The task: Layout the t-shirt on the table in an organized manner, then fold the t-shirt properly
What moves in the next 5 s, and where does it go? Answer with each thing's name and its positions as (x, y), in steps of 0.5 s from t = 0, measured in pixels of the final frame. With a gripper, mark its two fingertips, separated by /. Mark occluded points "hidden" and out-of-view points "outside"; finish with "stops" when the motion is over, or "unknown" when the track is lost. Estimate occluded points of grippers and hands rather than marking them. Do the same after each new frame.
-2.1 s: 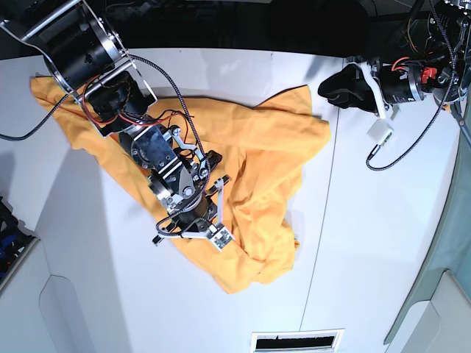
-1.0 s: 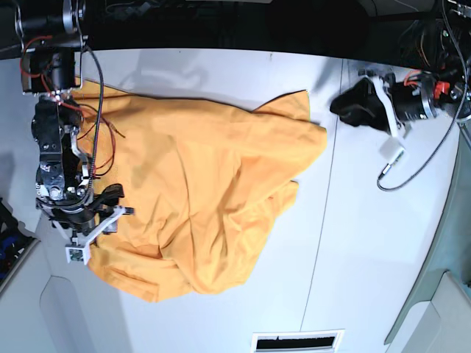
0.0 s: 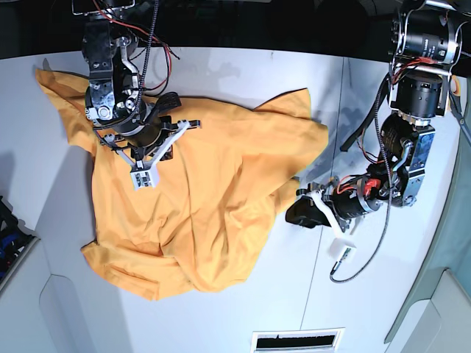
orange t-shirt: (181, 176) (181, 176) (181, 176) (179, 176) (175, 175) (174, 175) (175, 174) (192, 173) (212, 171) (233, 170) (237, 169)
robot's left gripper: (298, 224)/(285, 220) (297, 201)/(282, 197) (279, 195)/(278, 194) (339, 226)/(338, 226) (331, 203)/(330, 202) (364, 219)/(351, 213) (276, 166)/(269, 159) (259, 111)/(253, 106) (319, 192)/(316, 191) (319, 235)/(318, 234) (283, 254)/(282, 254)
robot's right gripper: (173, 161)/(173, 161) (173, 161)/(173, 161) (177, 147)/(177, 147) (135, 132)/(135, 132) (113, 134)/(113, 134) (108, 175)/(106, 175) (102, 228)/(93, 227) (103, 199)/(102, 199) (125, 150)/(125, 150) (204, 118)/(203, 118) (171, 195)/(170, 195)

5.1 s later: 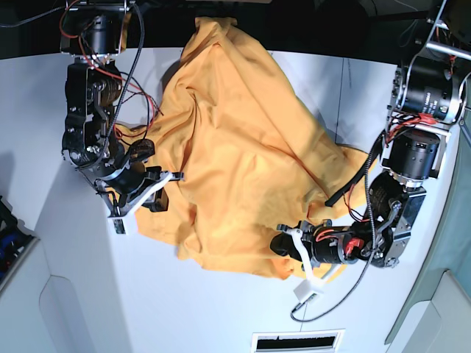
orange t-shirt: (237, 169) (237, 166) (237, 163) (232, 158) (230, 156) (232, 156) (240, 156) (248, 155) (241, 153) (230, 152) (218, 151)
robot's left gripper: (270, 244)/(269, 243) (277, 204)/(276, 203) (295, 207)/(294, 206) (297, 207)/(296, 207) (277, 227)/(276, 227) (223, 246)/(223, 245) (243, 226)/(242, 226) (262, 229)/(261, 229) (265, 262)/(264, 262) (339, 220)/(339, 219) (323, 145)/(322, 145)
robot's right gripper: (167, 210)/(167, 210) (132, 199)/(132, 199) (115, 150)/(115, 150) (99, 113)/(99, 113) (85, 170)/(85, 169) (121, 182)/(121, 182) (134, 144)/(134, 144) (128, 133)/(128, 133) (132, 177)/(132, 177) (172, 202)/(172, 202) (136, 192)/(136, 192)

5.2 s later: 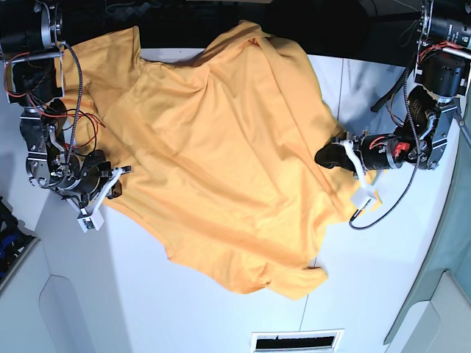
orange t-shirt: (213, 151) (213, 158) (208, 159) (208, 159) (206, 158) (204, 158) (210, 159) (216, 160) stops
robot's left gripper: (319, 153)/(318, 153) (337, 211)/(336, 211) (357, 212)/(354, 211) (373, 185)/(356, 182) (321, 172)/(305, 169) (321, 176)/(319, 176) (372, 202)/(361, 199) (383, 206)/(375, 205) (380, 218)/(365, 217) (368, 220)/(352, 219) (352, 222)/(351, 222)
robot's right gripper: (118, 189)/(118, 189) (95, 166)/(95, 166) (82, 168)/(82, 168) (85, 169)/(85, 169) (86, 169)/(86, 169) (86, 169)/(86, 169) (88, 168)/(87, 168) (87, 168)/(87, 168) (88, 167)/(88, 167) stops

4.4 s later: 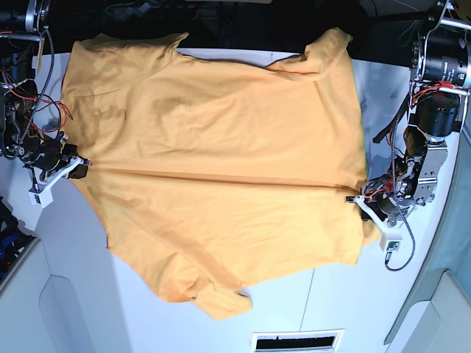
orange t-shirt: (217, 160) (215, 160) (224, 161) (229, 161) (229, 161) (230, 161) (230, 161) (229, 161) (229, 161) (225, 160) (221, 159)
robot's left gripper: (372, 218)/(357, 218) (344, 222)/(343, 222) (406, 237)/(405, 237) (423, 243)/(414, 241) (412, 195)/(396, 193) (419, 144)/(405, 147) (398, 148)/(382, 152) (389, 145)/(389, 145) (391, 145)/(390, 146) (396, 146)/(395, 146) (408, 145)/(407, 145)
robot's right gripper: (88, 165)/(88, 165) (89, 165)/(89, 165) (89, 165)/(89, 165) (89, 166)/(89, 166) (87, 178)/(87, 178) (89, 185)/(89, 185) (89, 184)/(89, 184) (74, 209)/(57, 206) (91, 197)/(77, 194) (95, 197)/(95, 197) (75, 197)/(75, 197)

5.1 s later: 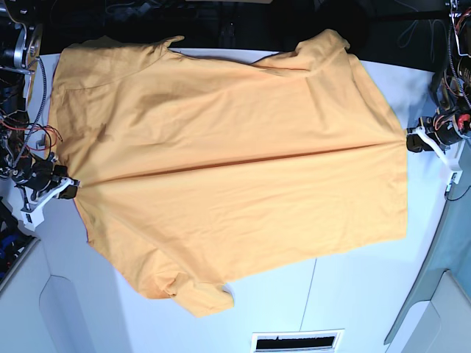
orange t-shirt: (221, 159) (219, 159) (220, 159) (219, 160) (219, 168) (215, 179) (229, 177) stops
robot's left gripper: (405, 147)/(404, 147) (408, 182)/(399, 180) (375, 130)/(372, 127) (369, 118)/(365, 117) (380, 170)/(376, 169) (383, 180)/(379, 178) (412, 193)/(402, 188) (379, 168)/(371, 163) (417, 149)/(406, 145) (427, 119)/(414, 114) (418, 108)/(404, 105)
robot's right gripper: (75, 198)/(75, 198) (79, 215)/(68, 213) (80, 201)/(80, 201) (85, 148)/(85, 148) (81, 153)/(81, 153) (74, 179)/(74, 179) (52, 200)/(52, 200) (42, 107)/(42, 107) (70, 91)/(61, 87) (109, 90)/(99, 87) (109, 89)/(100, 86)

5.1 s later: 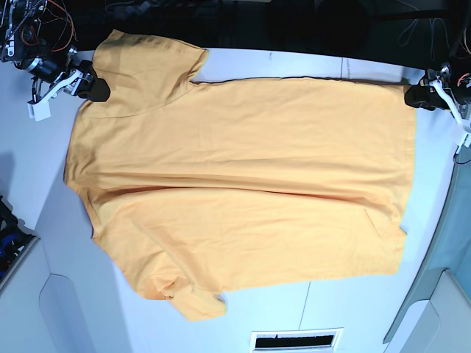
orange t-shirt: (229, 177) (229, 177) (219, 174) (224, 188) (229, 202) (231, 207) (231, 207) (231, 208) (231, 208) (215, 183) (204, 163)
robot's left gripper: (417, 107)/(403, 104) (403, 103)/(402, 102) (413, 128)/(412, 127) (425, 146)/(424, 146) (414, 157)/(413, 157) (407, 166)/(403, 165) (402, 145)/(391, 143) (405, 122)/(391, 122) (390, 123)/(389, 123) (400, 102)/(399, 102) (397, 82)/(396, 82)
robot's right gripper: (110, 89)/(100, 86) (107, 84)/(106, 84) (87, 63)/(86, 63) (68, 114)/(67, 114) (81, 189)/(80, 189) (96, 206)/(88, 204) (57, 173)/(45, 163) (64, 156)/(52, 146) (90, 164)/(83, 159) (66, 120)/(66, 120) (62, 79)/(61, 78)

